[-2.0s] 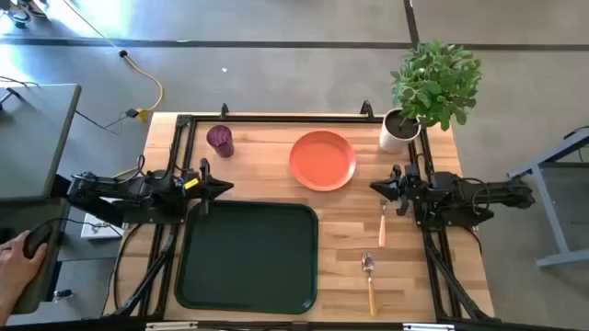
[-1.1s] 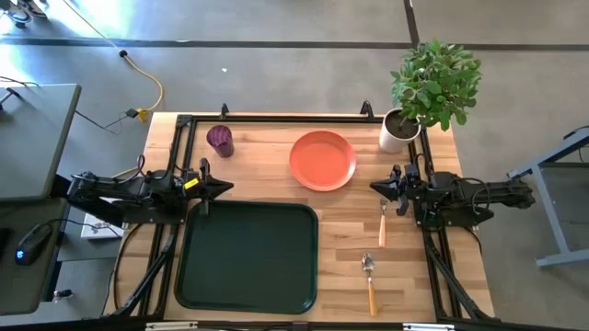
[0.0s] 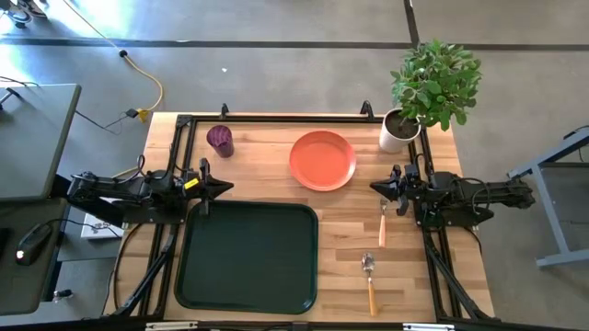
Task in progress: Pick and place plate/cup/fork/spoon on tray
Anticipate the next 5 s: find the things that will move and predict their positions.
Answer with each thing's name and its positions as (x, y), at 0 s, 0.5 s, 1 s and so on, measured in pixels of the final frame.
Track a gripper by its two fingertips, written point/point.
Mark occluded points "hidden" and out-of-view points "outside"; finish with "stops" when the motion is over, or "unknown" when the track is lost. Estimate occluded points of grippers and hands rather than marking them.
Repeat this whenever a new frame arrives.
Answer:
robot's left gripper: (233, 185)/(233, 185) (232, 182)/(232, 182) (224, 175)/(224, 175) (226, 167)/(226, 168) (223, 159)/(225, 162) (235, 162)/(237, 168) (265, 149)/(269, 156) (295, 140)/(299, 146) (299, 137)/(304, 144) (303, 131)/(309, 139) (299, 134)/(304, 142)
robot's right gripper: (371, 185)/(371, 185) (371, 185)/(371, 185) (371, 186)/(371, 186) (371, 181)/(371, 181) (377, 167)/(377, 167) (375, 173)/(375, 173) (372, 166)/(373, 163) (365, 163)/(370, 159) (360, 169)/(365, 164) stops

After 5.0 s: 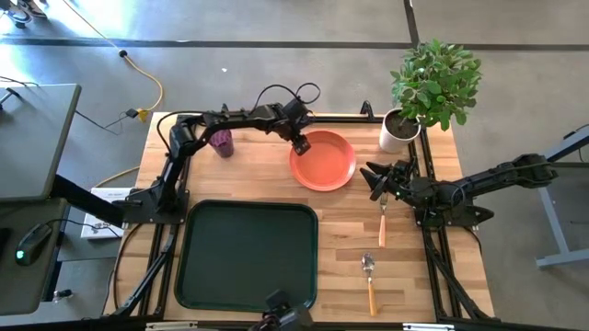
orange plate: (322, 161) (322, 161) (315, 167) (310, 167) (308, 158) (268, 213) (248, 249) (245, 261) stops
robot's left gripper: (299, 134)/(304, 142) (295, 140)/(298, 145) (297, 143)/(298, 144) (299, 138)/(299, 138) (293, 126)/(293, 126) (257, 174)/(257, 174) (240, 212)/(240, 212) (243, 224)/(243, 224) (247, 225)/(247, 225) (252, 214)/(252, 216) (248, 185)/(249, 190)
robot's right gripper: (360, 169)/(365, 164) (360, 170)/(365, 164) (359, 172)/(364, 166) (359, 172)/(364, 166) (359, 172)/(364, 166) (360, 171)/(365, 166) (361, 169)/(365, 164) (361, 168)/(365, 163) (361, 167)/(366, 162) (356, 173)/(360, 166) (322, 182)/(327, 173)

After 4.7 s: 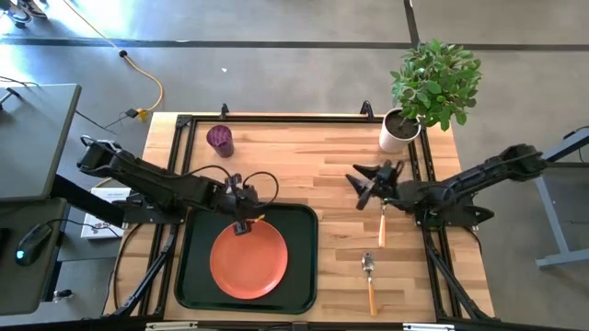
robot's left gripper: (255, 202)/(255, 206) (239, 170)/(241, 175) (230, 150)/(233, 154) (228, 124)/(231, 127) (222, 122)/(225, 124) (217, 118)/(220, 120) (219, 119)/(225, 124) (213, 117)/(221, 125) (212, 121)/(219, 127) (213, 128)/(216, 131) (213, 130)/(213, 130)
robot's right gripper: (345, 175)/(351, 167) (310, 177)/(316, 168) (285, 180)/(286, 177) (279, 186)/(279, 186) (281, 186)/(281, 186) (284, 184)/(284, 184) (283, 186)/(283, 186) (285, 186)/(285, 186) (285, 186)/(285, 186) (287, 184)/(287, 184) (289, 180)/(289, 180)

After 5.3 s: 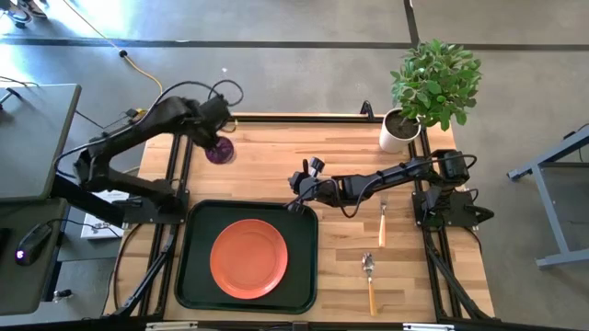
purple cup: (219, 150) (213, 178) (207, 206) stops
robot's left gripper: (213, 142)/(213, 142) (210, 176)/(210, 176) (202, 203)/(202, 203) (203, 207)/(204, 208) (203, 200)/(206, 207) (210, 172)/(216, 180) (265, 158)/(268, 168) (272, 162)/(276, 173) (273, 168)/(275, 179) (287, 173)/(288, 184) (317, 190)/(317, 201)
robot's right gripper: (289, 180)/(289, 180) (292, 178)/(292, 178) (292, 177)/(292, 177) (292, 178)/(292, 178) (289, 182)/(290, 180) (291, 189)/(294, 181) (297, 187)/(299, 181) (325, 172)/(329, 168) (357, 193)/(362, 190) (372, 222)/(377, 219) (379, 240)/(385, 237)

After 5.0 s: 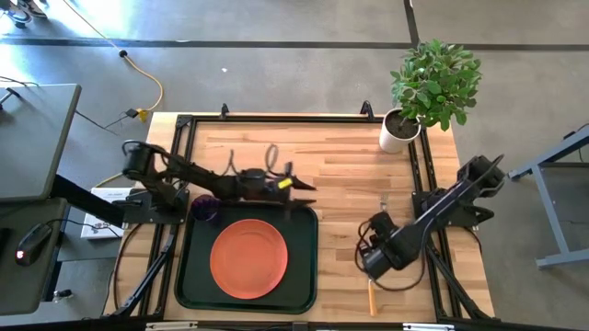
robot's left gripper: (317, 190)/(317, 201) (344, 214)/(343, 224) (358, 222)/(358, 232) (362, 234)/(361, 243) (370, 248)/(369, 258) (385, 250)/(385, 261) (378, 244)/(379, 254) (372, 252)/(372, 261) (364, 252)/(364, 261) (358, 254)/(358, 263) (360, 261)/(359, 264)
robot's right gripper: (379, 240)/(385, 237) (384, 249)/(390, 247) (382, 234)/(388, 232) (384, 235)/(390, 232) (387, 234)/(392, 231) (391, 239)/(397, 235) stops

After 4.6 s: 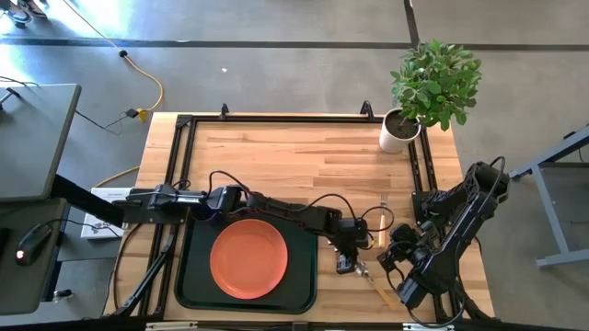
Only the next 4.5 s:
spoon with orange handle: (375, 285) (365, 284) (355, 283) (322, 267) (306, 258) (301, 259) (293, 261) stops
robot's left gripper: (358, 255)/(358, 264) (360, 262)/(359, 263) (347, 261)/(347, 261) (314, 236)/(314, 236) (300, 227)/(300, 227) (302, 227)/(302, 227) (294, 237)/(294, 237) (287, 236)/(287, 236) (282, 234)/(282, 234) (290, 233)/(289, 234)

